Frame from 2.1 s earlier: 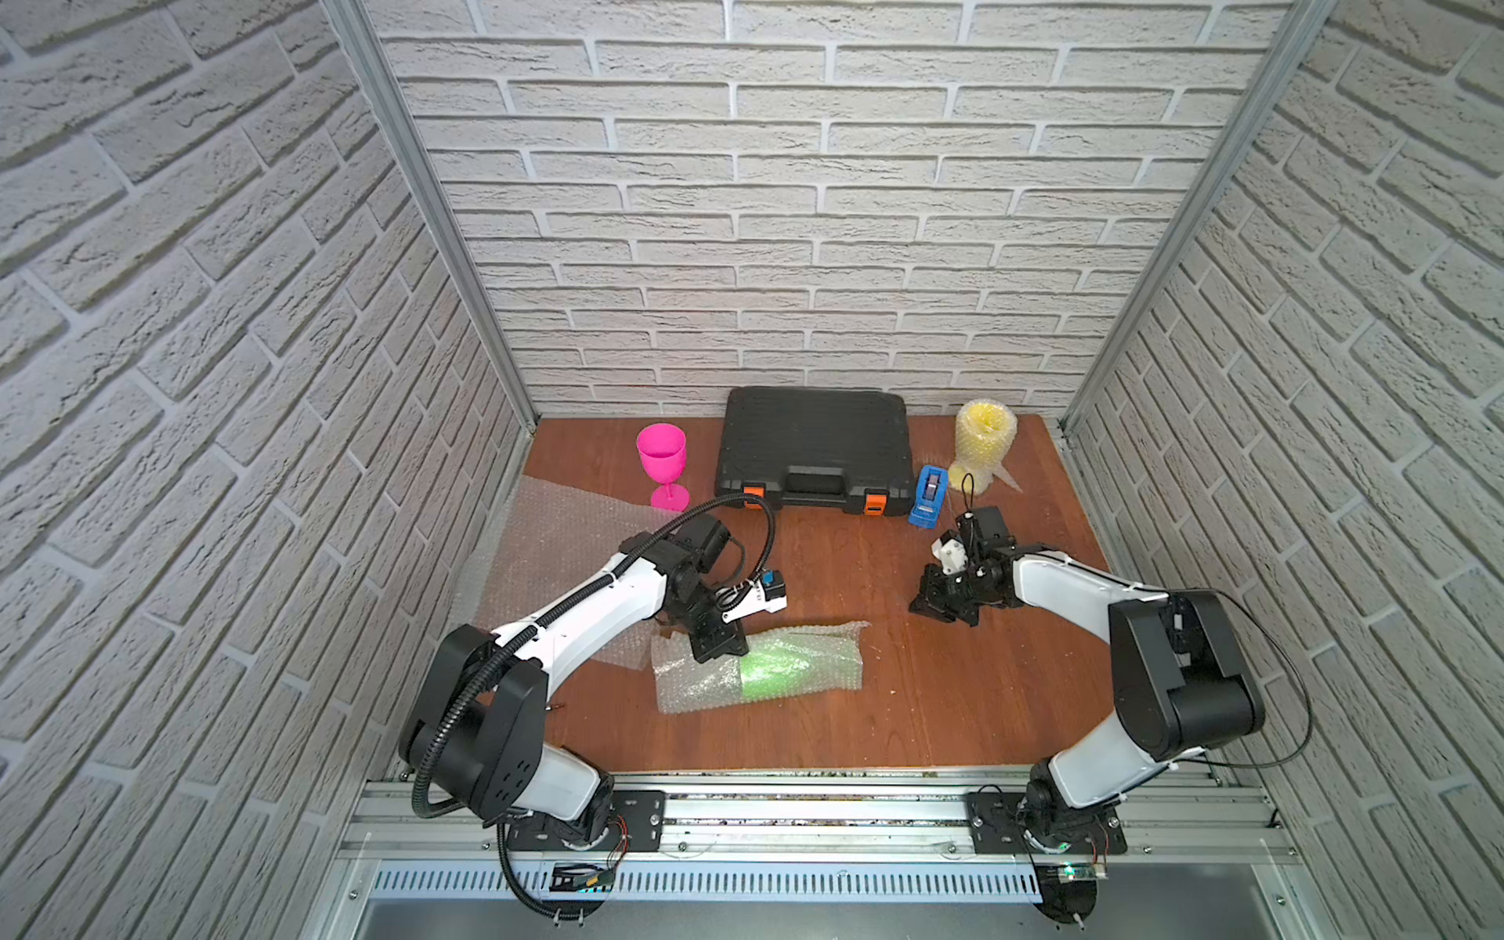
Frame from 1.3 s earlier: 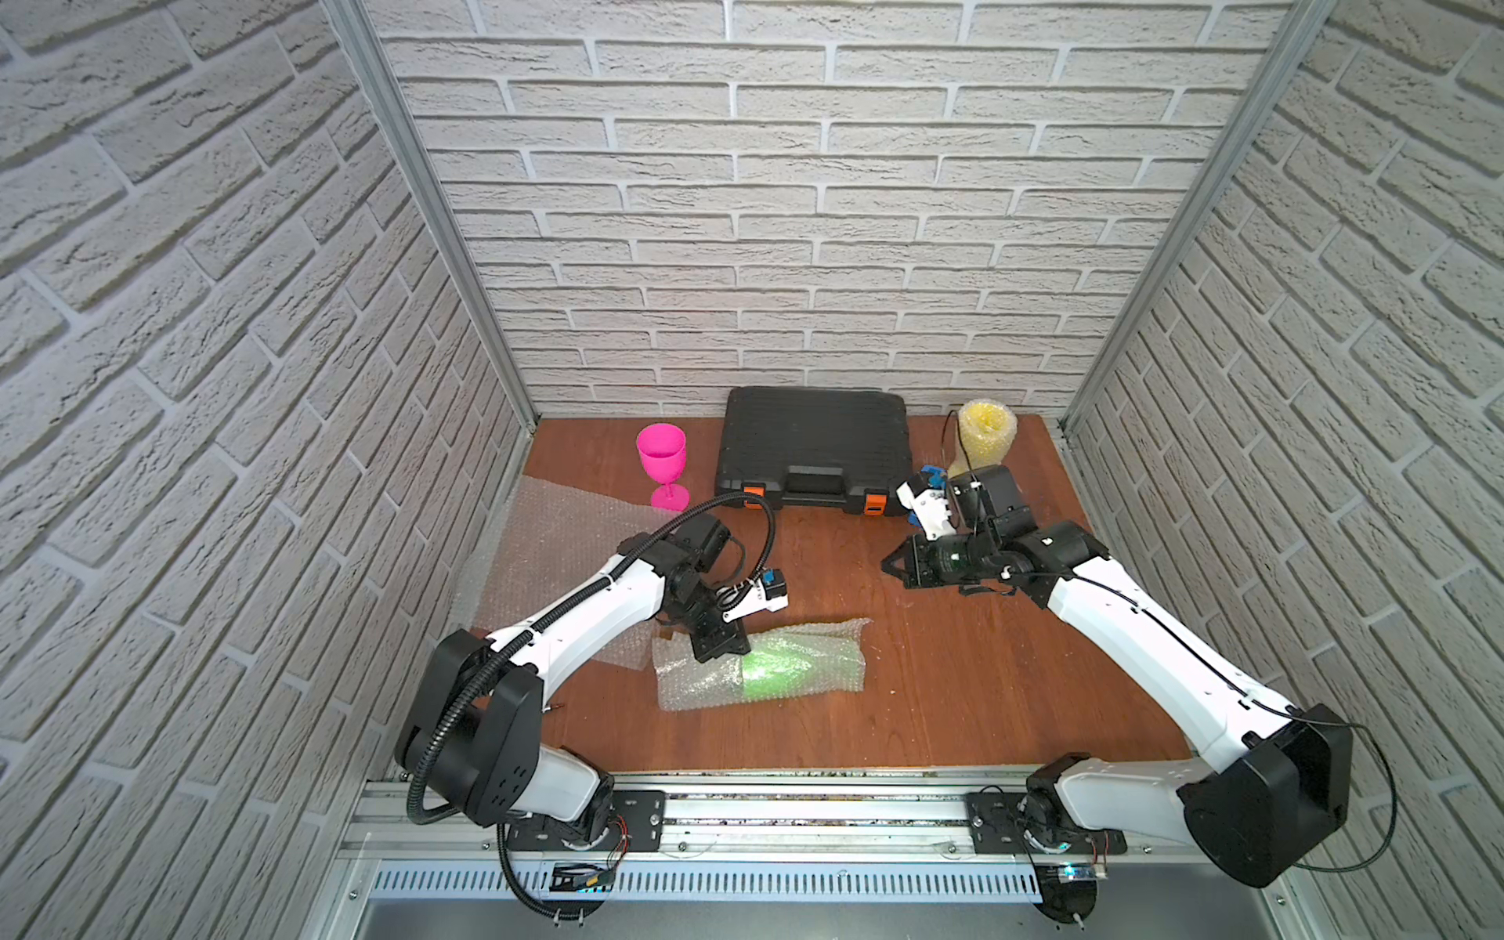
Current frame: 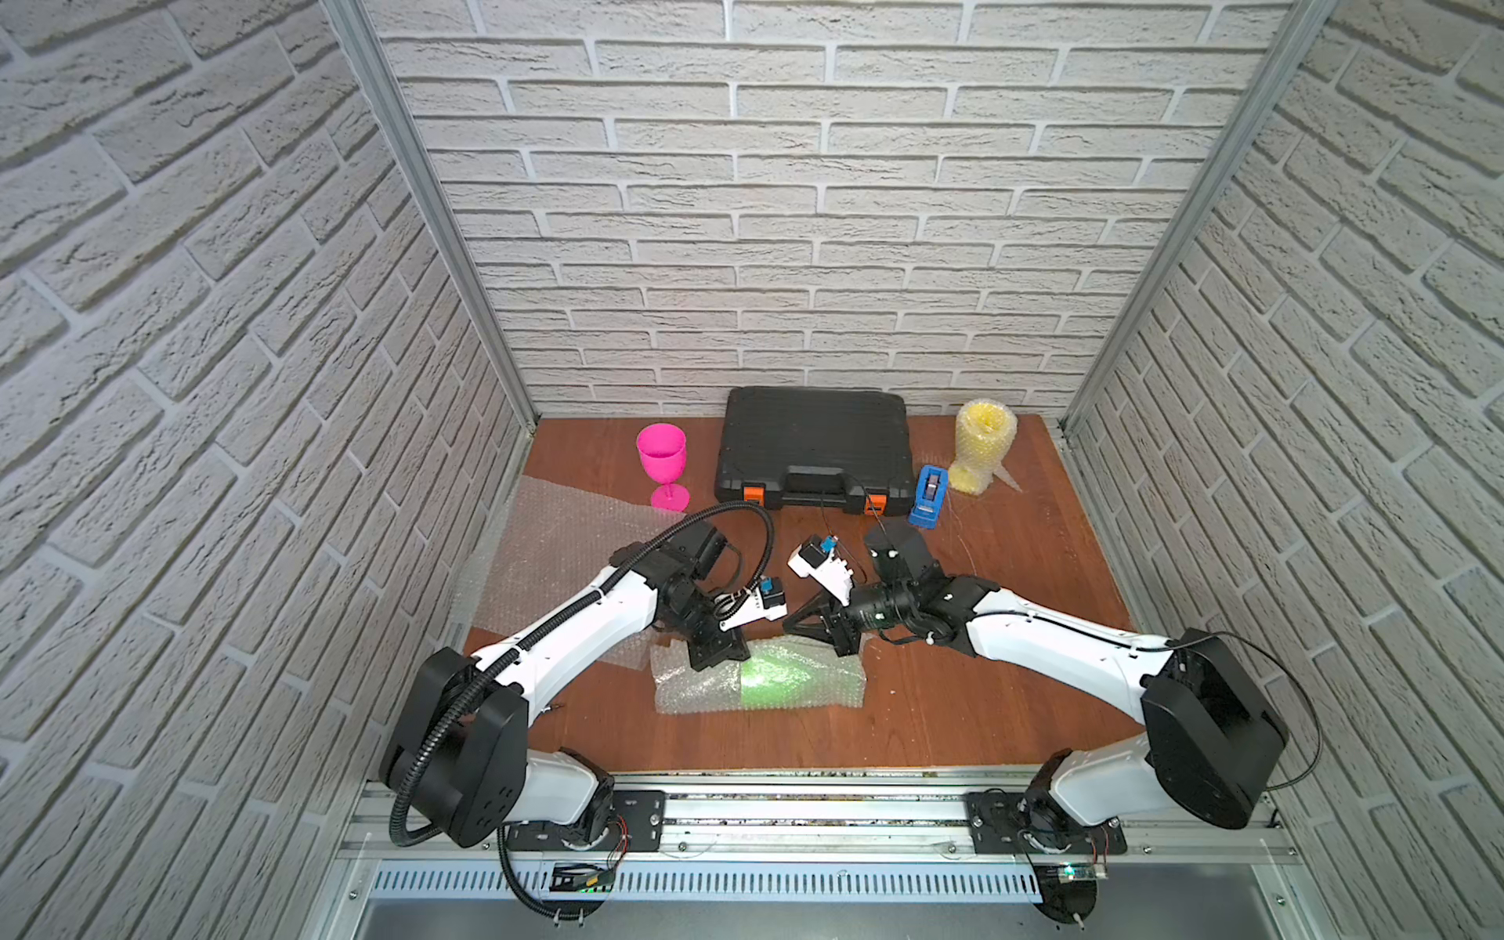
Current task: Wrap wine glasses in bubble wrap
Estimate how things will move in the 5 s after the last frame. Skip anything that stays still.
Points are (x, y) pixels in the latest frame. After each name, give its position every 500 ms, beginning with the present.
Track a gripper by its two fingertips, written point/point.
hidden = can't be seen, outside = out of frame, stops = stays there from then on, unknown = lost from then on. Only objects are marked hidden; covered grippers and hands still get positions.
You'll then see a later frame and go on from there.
robot's right gripper: (784, 629)/(784, 629) (784, 664)/(784, 664) (791, 692)/(796, 681) (806, 698)/(811, 687) (805, 691)/(805, 691) (800, 721)/(800, 721) (791, 666)/(791, 666) (789, 644)/(789, 644) (789, 640)/(789, 640) (793, 639)/(793, 639) (851, 681)/(861, 678)

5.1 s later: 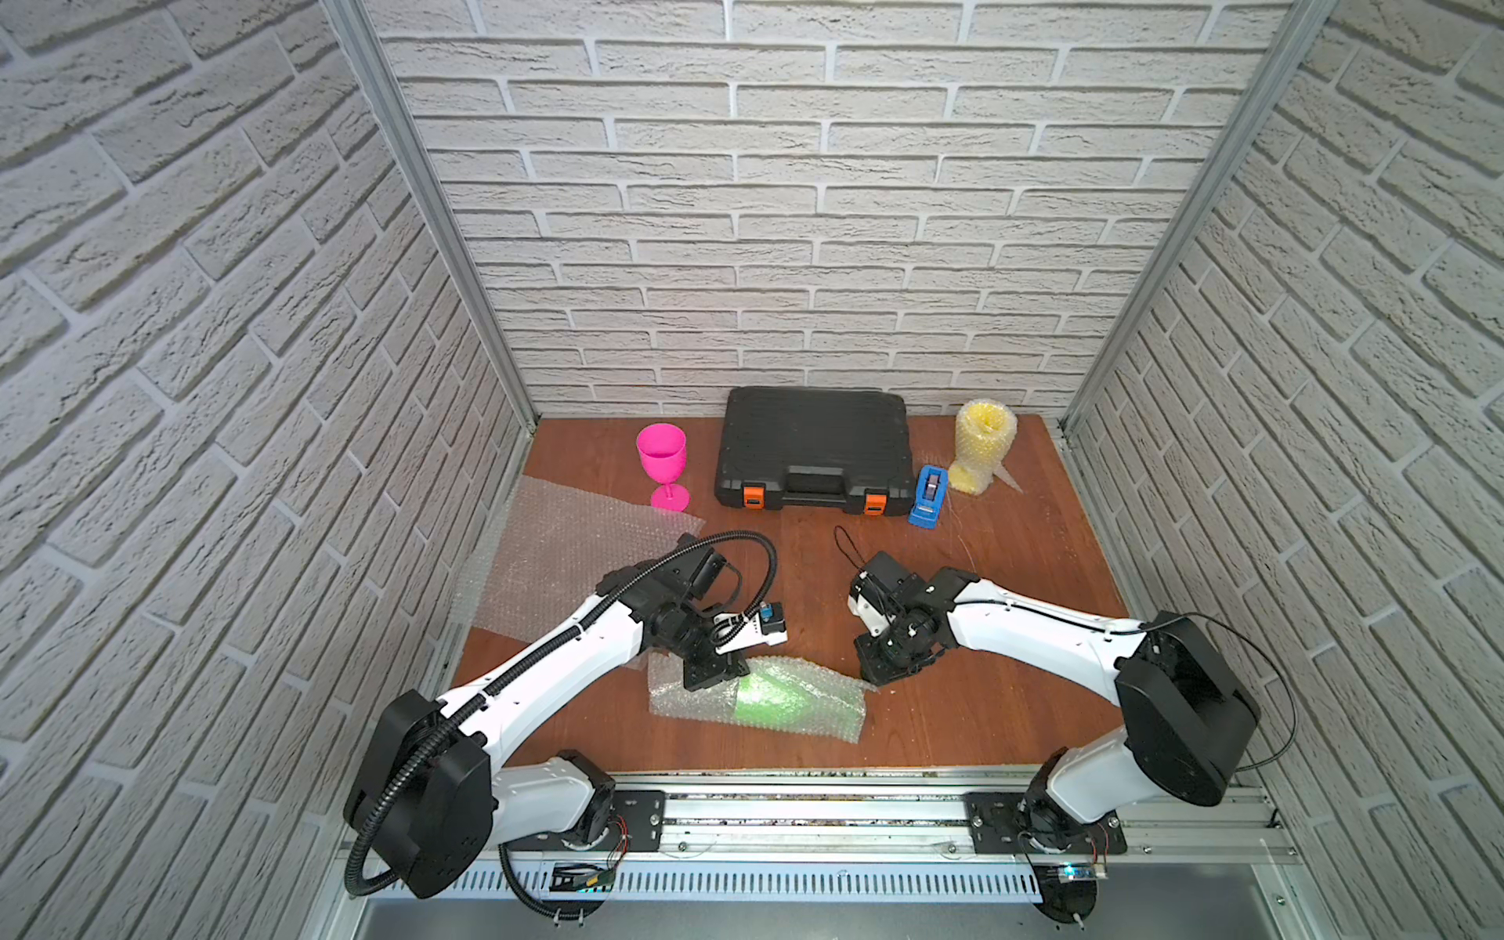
green wine glass: (783, 700) (783, 700) (783, 700) (785, 700) (785, 700) (814, 681) (835, 675) (829, 678) (792, 663) (769, 654) (784, 656)
clear bubble wrap sheet: (757, 696) (757, 696) (759, 696) (761, 696) (759, 696) (780, 659) (795, 644) (791, 651) (772, 641) (767, 640) (783, 646)
robot's left gripper: (746, 671)/(746, 673) (746, 670)/(746, 672) (749, 669)/(749, 671) (749, 668)/(750, 670) (748, 667)/(749, 669) (737, 598)/(750, 655) (705, 577)/(734, 650) (733, 619)/(737, 633) (735, 609)/(735, 611) (752, 614)/(753, 615) (778, 637)/(779, 638)
robot's right gripper: (864, 676)/(878, 672) (854, 632)/(866, 627) (788, 666)/(800, 642) (781, 684)/(789, 661) (790, 683)/(792, 677) (817, 654)/(817, 653) (838, 651)/(838, 650) (847, 659)/(847, 657) (803, 646)/(804, 645) stops

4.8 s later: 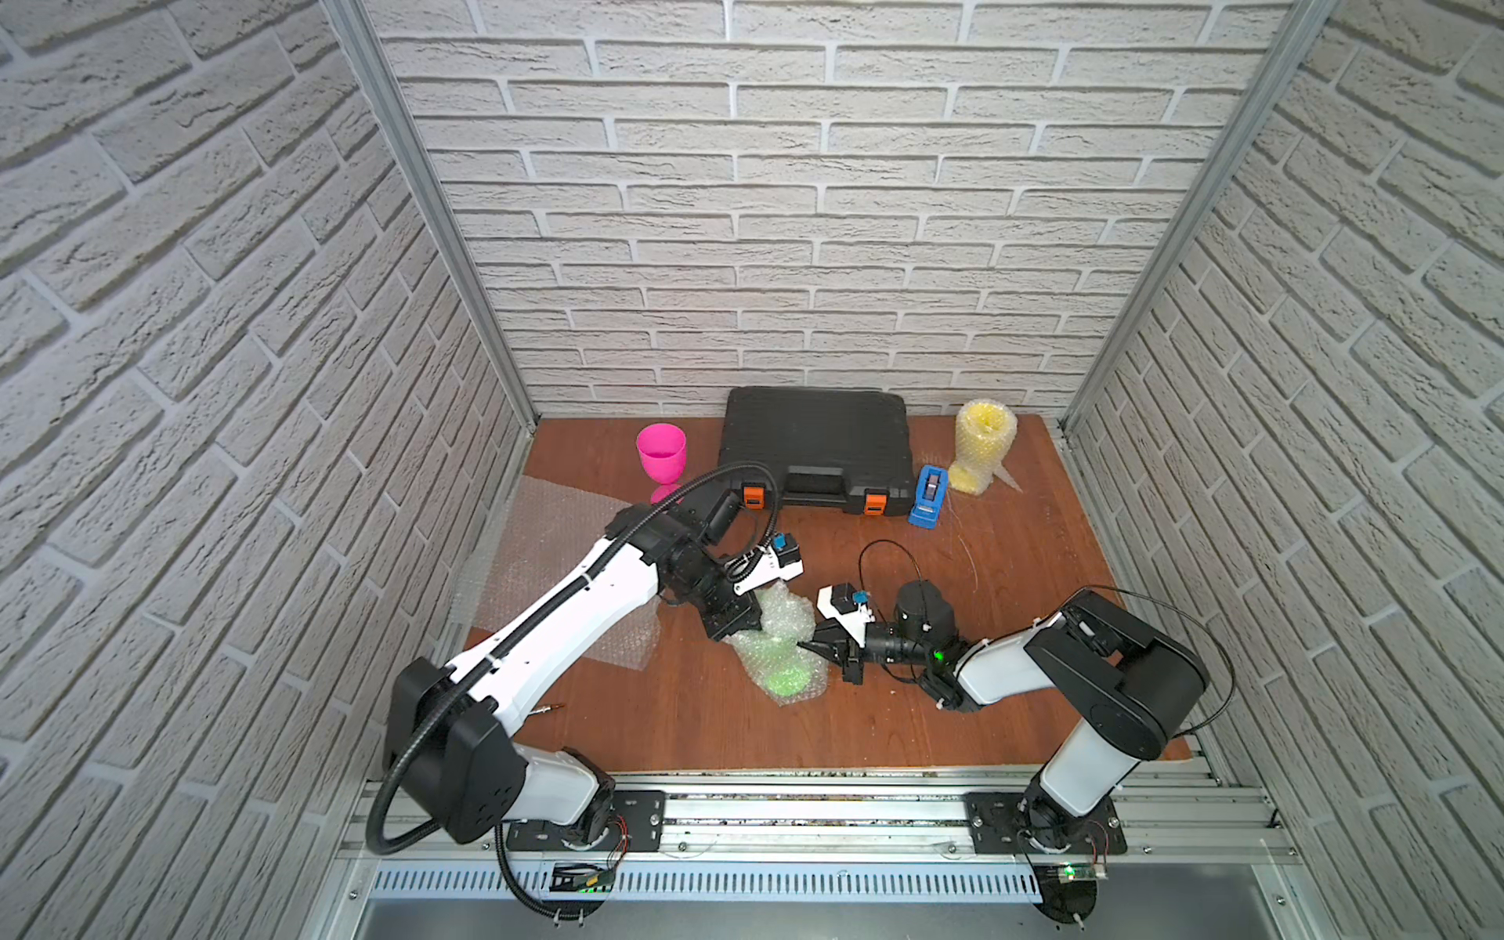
robot's left gripper: (761, 627)/(762, 628) (792, 636)/(795, 641) (765, 586)/(781, 619) (782, 587)/(797, 624) (791, 634)/(792, 635) (780, 610)/(794, 633) (749, 573)/(771, 602) (731, 616)/(749, 635) (730, 586)/(752, 611) (748, 581)/(777, 615) (761, 607)/(788, 633)

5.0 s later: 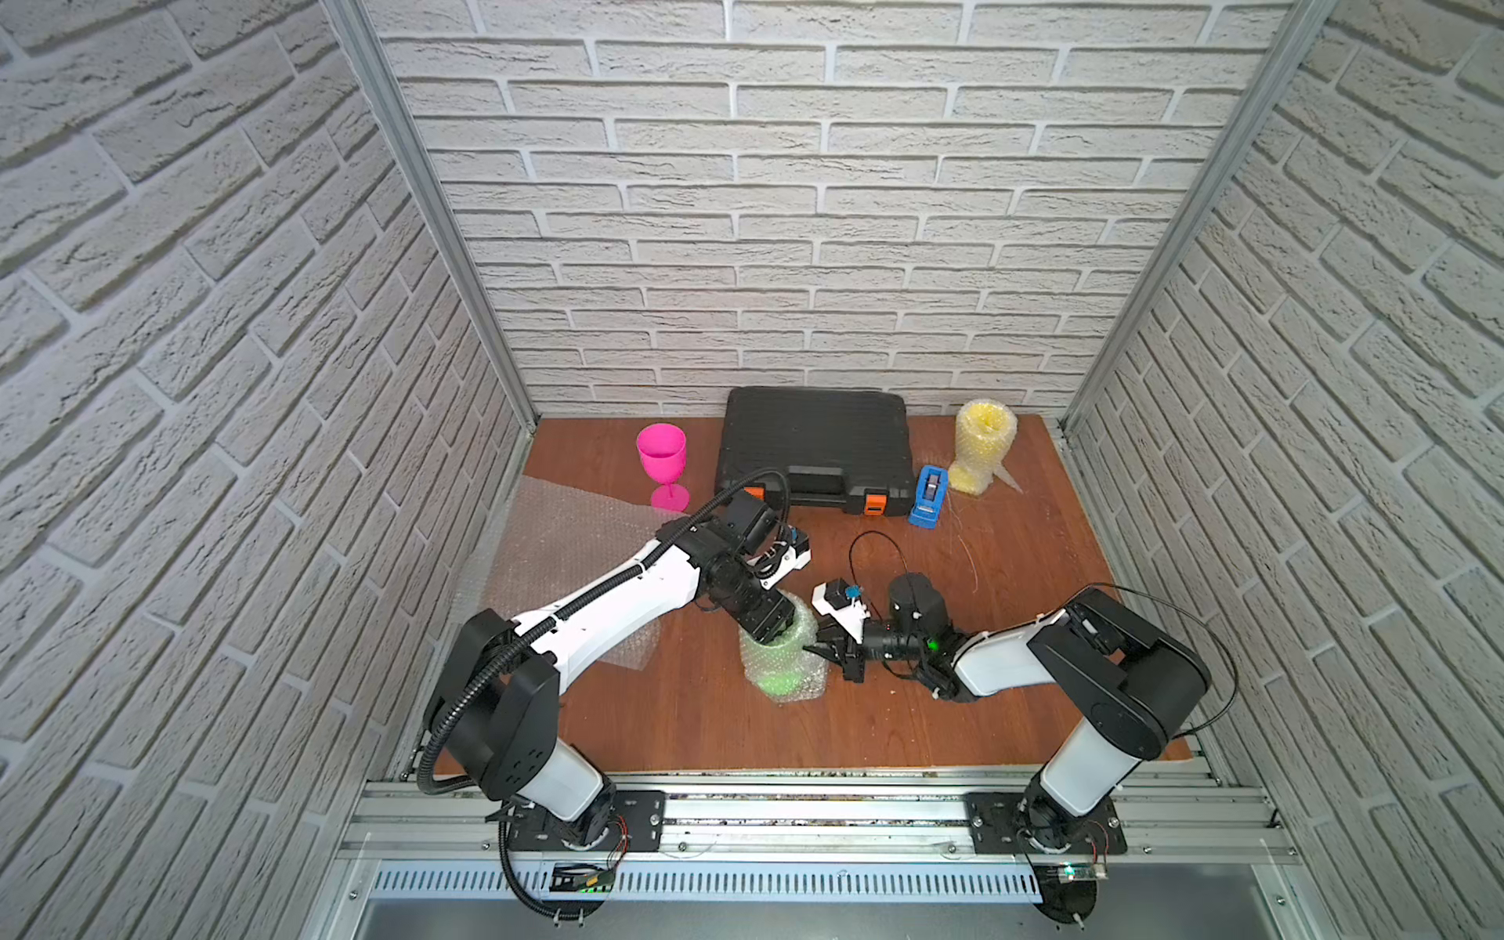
green wine glass: (780, 651) (778, 649) (778, 649) (774, 645) (769, 640) (769, 635) (782, 627) (817, 586) (863, 514) (878, 511) (971, 496)
clear bubble wrap sheet: (783, 646) (781, 646) (780, 646) (777, 642) (773, 637) (774, 633) (786, 625) (821, 587) (865, 516) (880, 512) (973, 497)
robot's left gripper: (761, 607)/(788, 633) (735, 579)/(765, 611) (725, 603)/(751, 622) (746, 604)/(748, 606) (744, 596)/(746, 598) (742, 594)/(744, 595) (754, 597)/(756, 598) (723, 547)/(761, 564) (683, 540)/(724, 553) (684, 548)/(724, 557) (665, 544)/(705, 552)
robot's right gripper: (794, 645)/(794, 643) (793, 644)/(794, 643) (793, 645)/(794, 644) (807, 642)/(813, 622) (818, 579)/(830, 571) (785, 602)/(808, 601) (787, 599)/(802, 598) (850, 566)/(853, 566) (884, 492)/(886, 492) (886, 487)/(889, 487) (1014, 467)/(1016, 468)

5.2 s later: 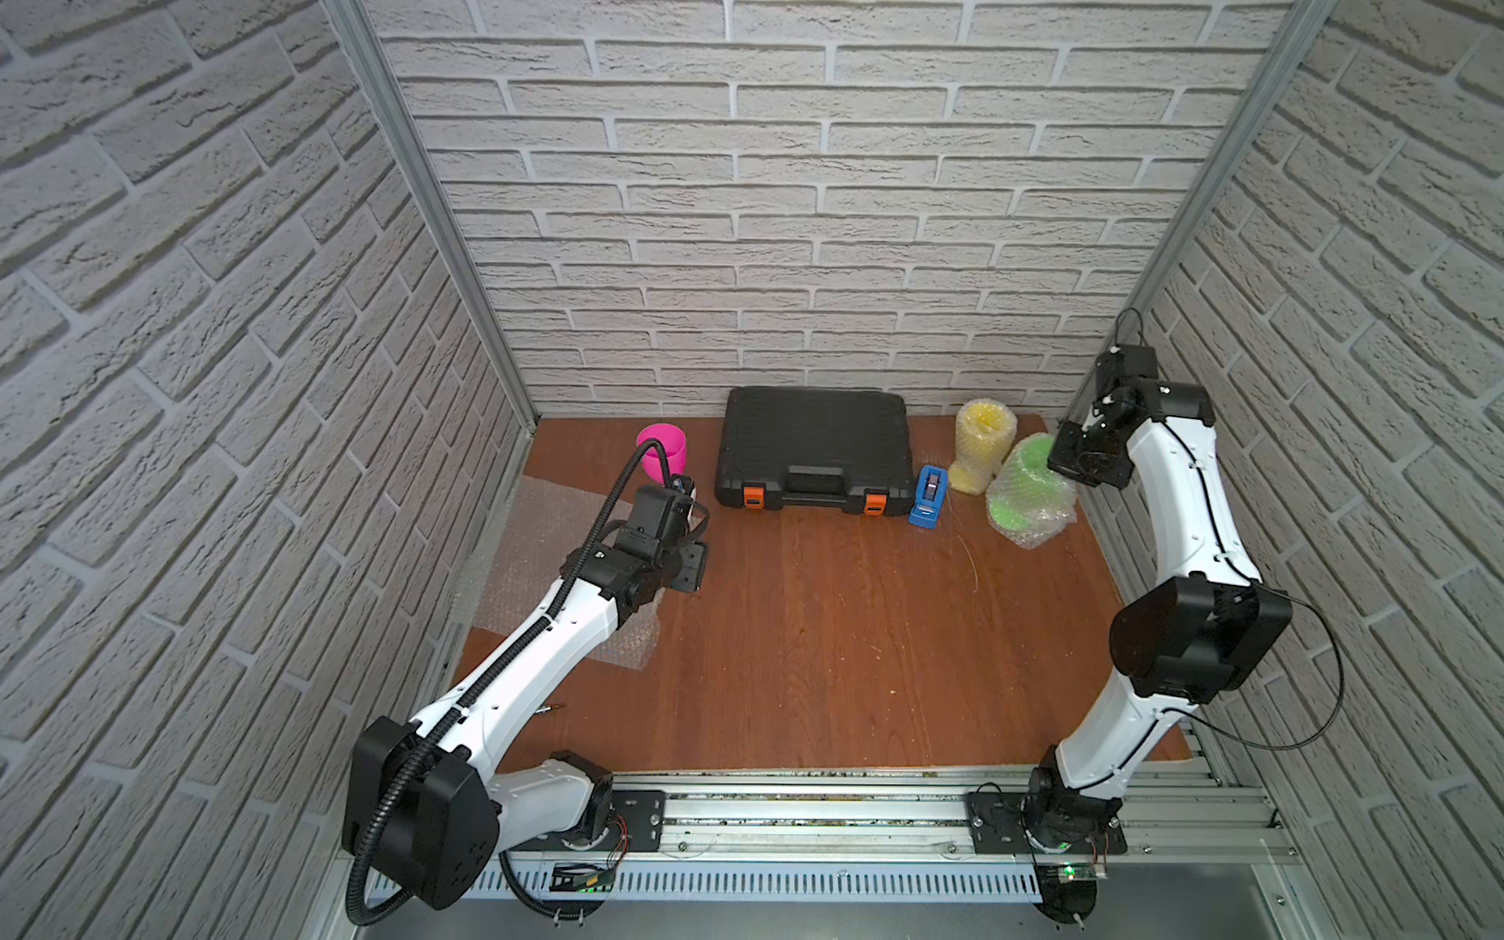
green wine glass: (1029, 486) (1059, 478) stops
clear bubble wrap sheet: (1032, 489) (1061, 480) stops
clear bubble wrap sheet: (583, 569) (583, 569) (583, 569) (583, 569) (584, 569) (616, 579) (707, 611) (773, 626) (751, 625) (758, 623) (767, 624)
robot's left gripper: (659, 547)/(698, 557) (665, 552)/(701, 564) (666, 556)/(702, 568) (665, 556)/(702, 569) (642, 581)/(672, 586) (657, 609)/(659, 609) (806, 607)/(807, 607) (892, 611)/(915, 608) (728, 539)/(779, 545) (717, 580)/(753, 580) (606, 562)/(658, 547)
robot's right gripper: (1069, 474)/(1072, 475) (1093, 469)/(1095, 470) (1065, 464)/(1085, 476) (1096, 427)/(1123, 441) (1078, 438)/(1104, 451) (1027, 449)/(1051, 460) (1003, 473)/(1025, 482) (971, 471)/(996, 480) (815, 476)/(860, 468) (779, 457)/(821, 442) (720, 491)/(756, 461)

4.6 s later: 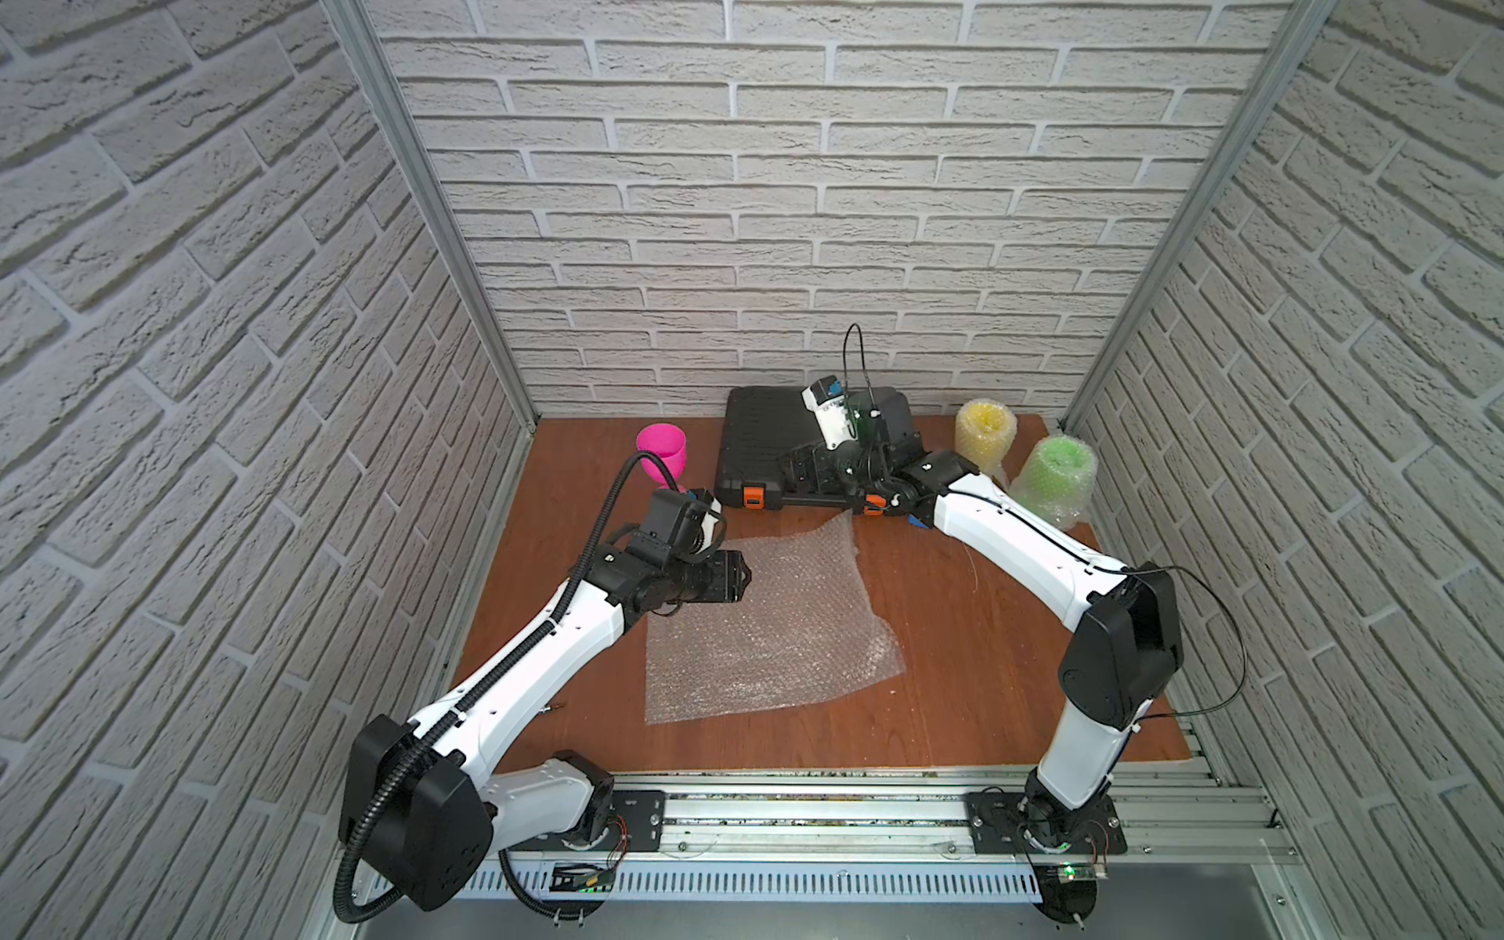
pink wine glass: (665, 465) (665, 465) (665, 465) (665, 465) (663, 465) (659, 463) (672, 517) (696, 616) stops
robot's left gripper: (711, 577)/(748, 576) (586, 563)/(641, 545) (604, 566)/(653, 557) (626, 499)/(674, 504) (640, 439)/(686, 449) (648, 440)/(683, 449) (644, 437)/(685, 439) (677, 587)/(718, 576) (672, 613)/(724, 603) (632, 589)/(668, 576) (650, 645)/(668, 634)
robot's right gripper: (778, 459)/(819, 443) (703, 495)/(738, 465) (692, 496)/(730, 467) (735, 454)/(781, 417) (769, 456)/(818, 416) (790, 466)/(841, 424) (805, 471)/(858, 427) (810, 488)/(861, 446) (811, 501)/(861, 460) (800, 520)/(837, 503) (781, 591)/(804, 588)

